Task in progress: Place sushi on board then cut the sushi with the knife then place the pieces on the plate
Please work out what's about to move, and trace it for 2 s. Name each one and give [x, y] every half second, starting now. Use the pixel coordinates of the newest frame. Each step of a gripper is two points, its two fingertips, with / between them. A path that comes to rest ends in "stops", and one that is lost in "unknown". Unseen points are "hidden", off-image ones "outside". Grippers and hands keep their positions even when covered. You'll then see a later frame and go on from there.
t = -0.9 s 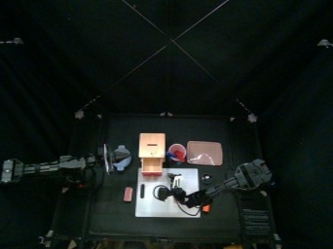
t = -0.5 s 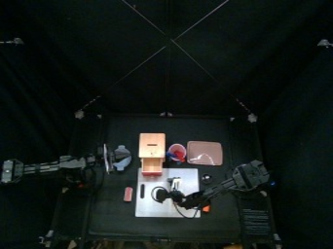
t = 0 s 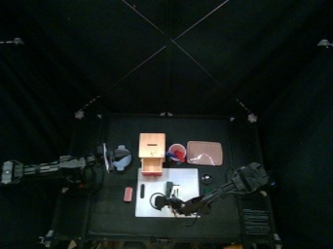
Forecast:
right gripper: [171, 185]/[168, 205] [171, 182]/[168, 203] [172, 156]/[168, 171] [171, 149]/[168, 162] [169, 157]/[168, 170]

